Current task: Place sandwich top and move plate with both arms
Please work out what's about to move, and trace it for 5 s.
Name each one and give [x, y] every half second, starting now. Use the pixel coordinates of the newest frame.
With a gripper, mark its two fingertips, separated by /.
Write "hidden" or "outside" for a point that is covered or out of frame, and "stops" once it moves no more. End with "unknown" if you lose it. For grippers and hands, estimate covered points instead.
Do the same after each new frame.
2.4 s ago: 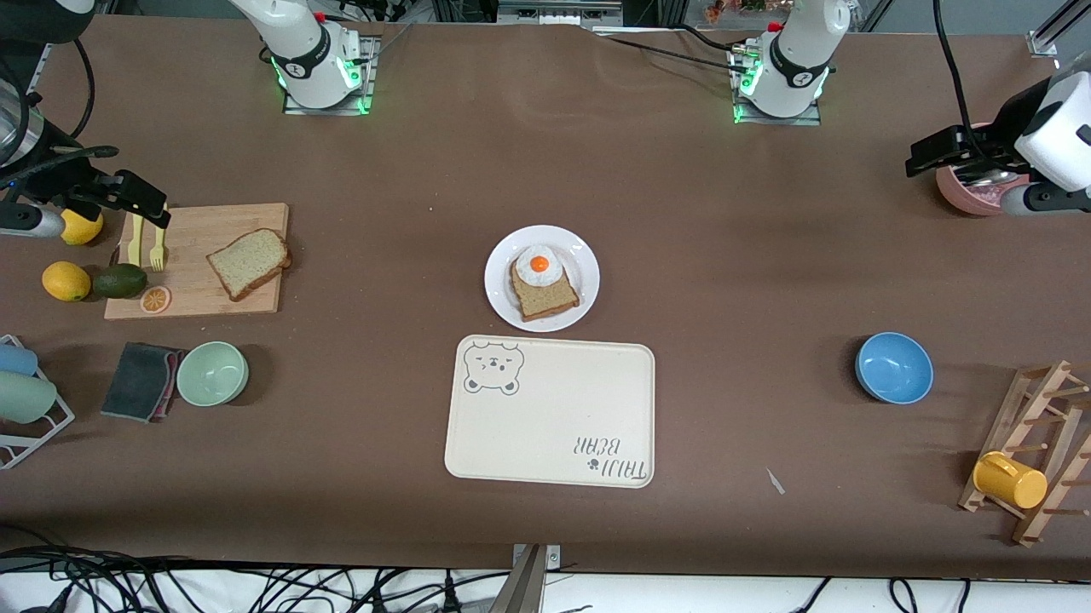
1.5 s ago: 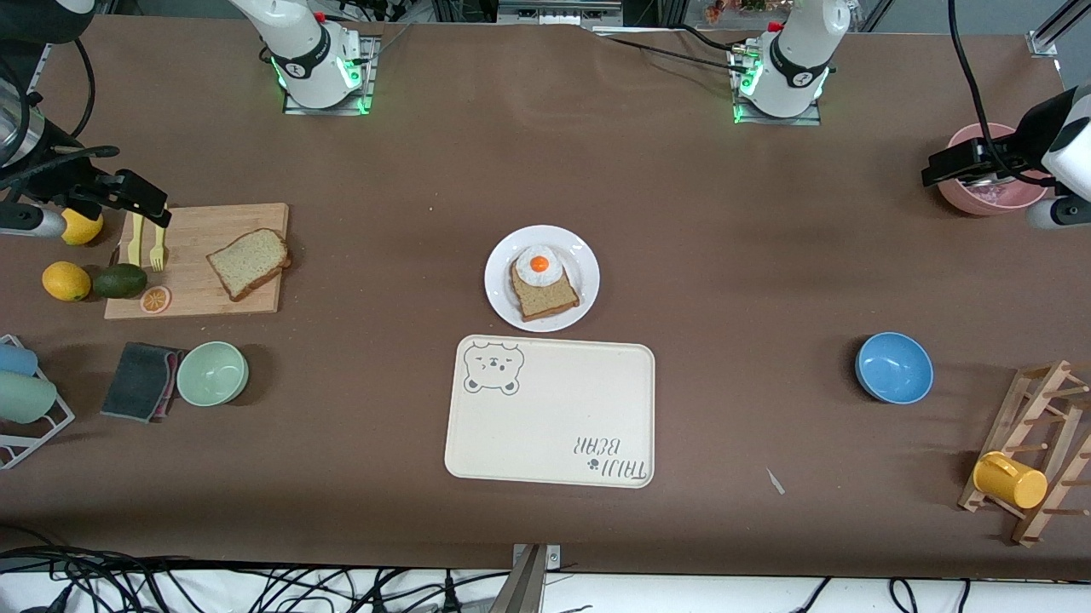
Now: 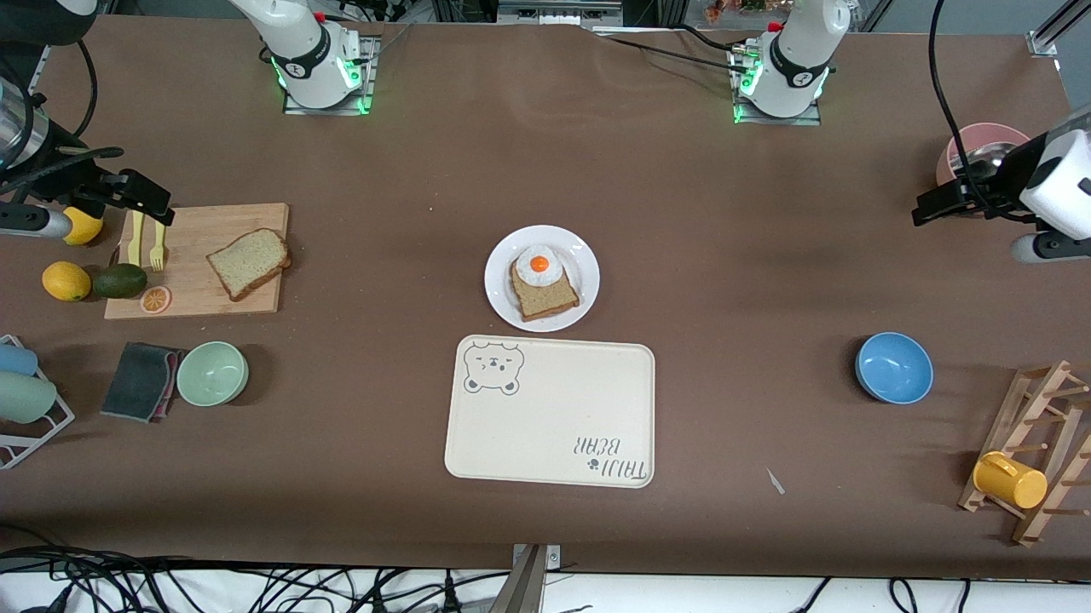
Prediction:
top bread slice: [249, 262] [249, 262] [249, 262] [249, 262] [249, 262] [249, 262] [249, 262] [249, 262] [249, 264] [253, 269] [291, 268]
robot's left gripper: [917, 218]/[982, 212] [886, 214]/[955, 213] [893, 215]/[961, 213] [895, 216]/[962, 213] [892, 224]/[958, 221] stops
robot's right gripper: [104, 213]/[168, 220] [145, 227]/[206, 231] [202, 253]/[255, 255] [248, 258]/[294, 261] [253, 258]/[291, 261] [261, 258]/[296, 261] [268, 258]/[292, 261] [282, 259]/[282, 259] [280, 260]/[280, 260] [266, 266]/[267, 266] [301, 255]/[302, 255]

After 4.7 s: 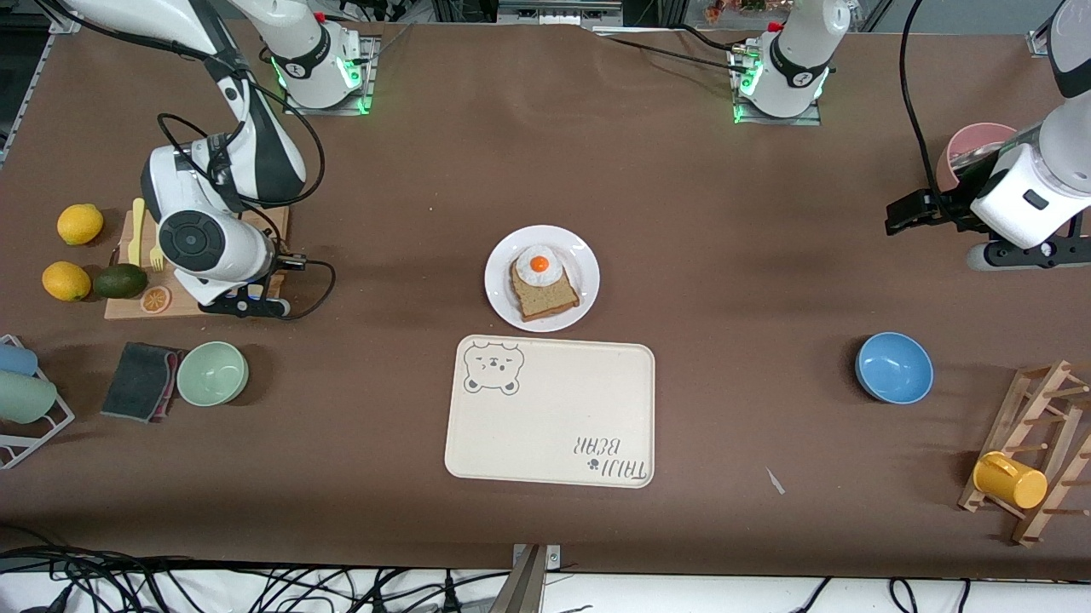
top bread slice: [259, 271] [319, 266] [434, 258] [482, 265] [503, 272] [511, 274] [517, 276] [542, 286] stops
robot's right gripper: [278, 263]/[278, 263] [332, 251]/[332, 251] [461, 219]/[461, 219] [512, 243]/[512, 244] [526, 243]/[527, 243] [528, 244]/[529, 244] [520, 241]/[540, 251] [507, 240]/[551, 261] [461, 266]/[507, 286] [424, 287]/[473, 304] [407, 297]/[458, 310]

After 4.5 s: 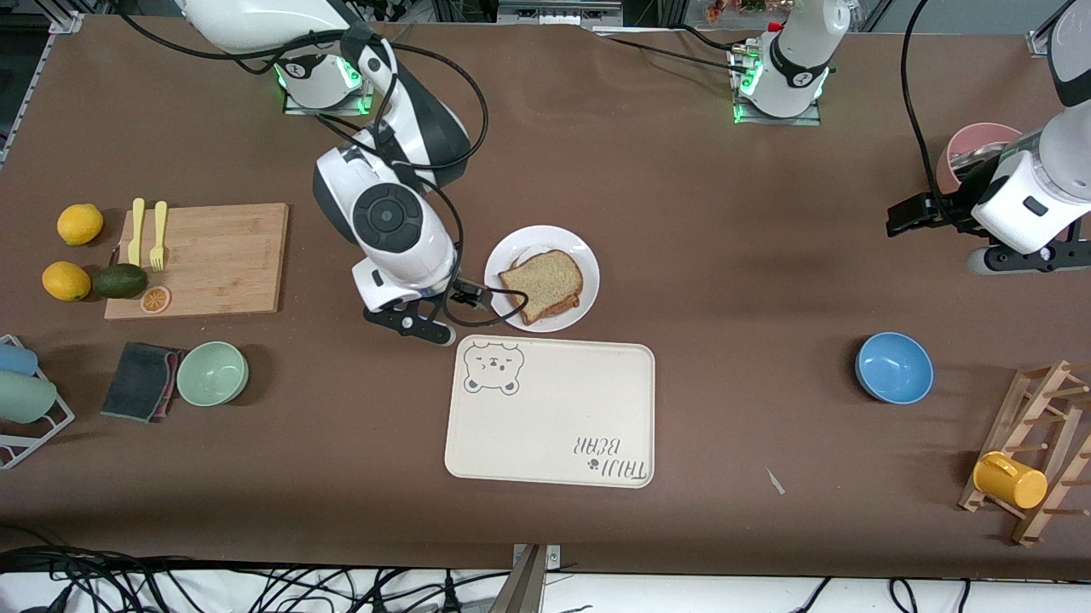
robot's left gripper: [890, 229]/[954, 226] [889, 230]/[953, 227] [870, 245]/[931, 242] [841, 266]/[897, 264] [795, 277]/[847, 279] [751, 282]/[796, 283] [696, 283]/[734, 279] [644, 276]/[673, 273] [610, 268]/[633, 267] [583, 263]/[604, 262] [582, 268]/[601, 268]
robot's right gripper: [424, 287]/[473, 303] [407, 297]/[458, 310] [362, 308]/[415, 314] [272, 310]/[328, 308] [201, 294]/[260, 294] [154, 256]/[215, 260] [135, 224]/[196, 228] [97, 192]/[163, 199] [100, 192]/[164, 199] [103, 193]/[167, 200] [115, 192]/[178, 202]

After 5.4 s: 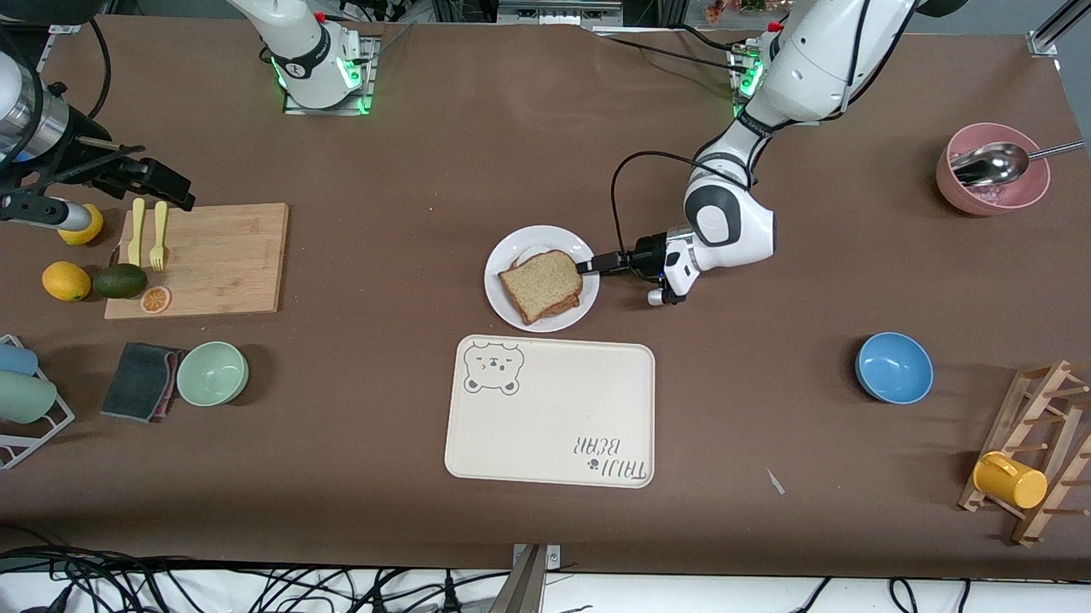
top bread slice: [540, 283] [540, 281] [540, 284] [539, 286] [539, 292] [541, 299] [540, 305] [542, 329] [550, 381] [554, 420] [553, 430]
white plate: [542, 278] [542, 278] [541, 279] [540, 279] [540, 282] [543, 287] [540, 294] [541, 317] [549, 368] [551, 407] [551, 416]
bread slice with fried egg: [544, 286] [544, 286] [542, 287] [542, 288] [542, 290] [545, 295] [542, 302] [544, 327] [552, 378] [555, 416] [554, 424]
robot's left gripper: [577, 269]/[593, 269] [576, 270]/[587, 271] [579, 273]/[584, 274] [580, 275]/[584, 276] [581, 276]/[583, 276] [585, 280]/[586, 281] [582, 288]/[583, 288] [584, 309]/[585, 309] [593, 357]/[594, 357] [593, 393]/[594, 393] [592, 396]/[592, 395]
robot's right gripper: [126, 193]/[188, 204] [120, 193]/[182, 204] [110, 195]/[176, 200] [101, 194]/[169, 195] [89, 191]/[157, 194] [91, 191]/[159, 192] [86, 190]/[153, 192] [88, 189]/[154, 191] [79, 187]/[142, 189] stops

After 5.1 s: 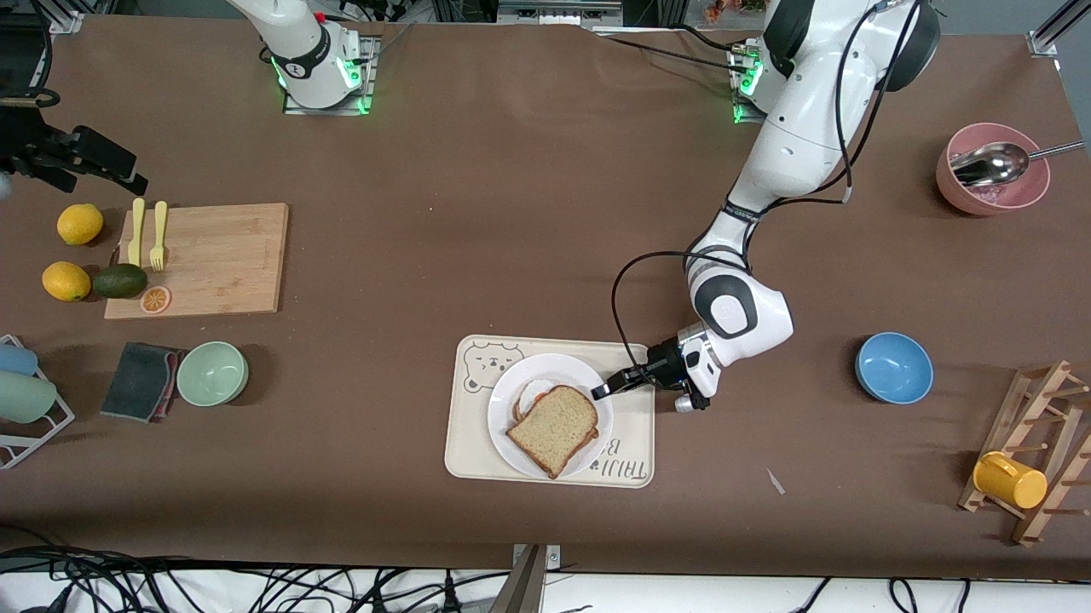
robot's left gripper: [591, 395]/[592, 395] [594, 396]/[601, 395] [628, 381]/[635, 381] [679, 336]/[694, 339] [739, 295]/[763, 303] [796, 252]/[835, 258] [862, 219]/[918, 222] [896, 199]/[959, 200] [933, 207]/[1001, 205] stops
robot's right gripper: [77, 186]/[142, 189] [75, 186]/[141, 188] [75, 186]/[141, 188] [73, 185]/[139, 188] [73, 185]/[139, 188] [73, 185]/[139, 188] [73, 185]/[138, 188] [73, 185]/[138, 188] [72, 185]/[138, 188] [71, 185]/[137, 188] [37, 180]/[110, 187]

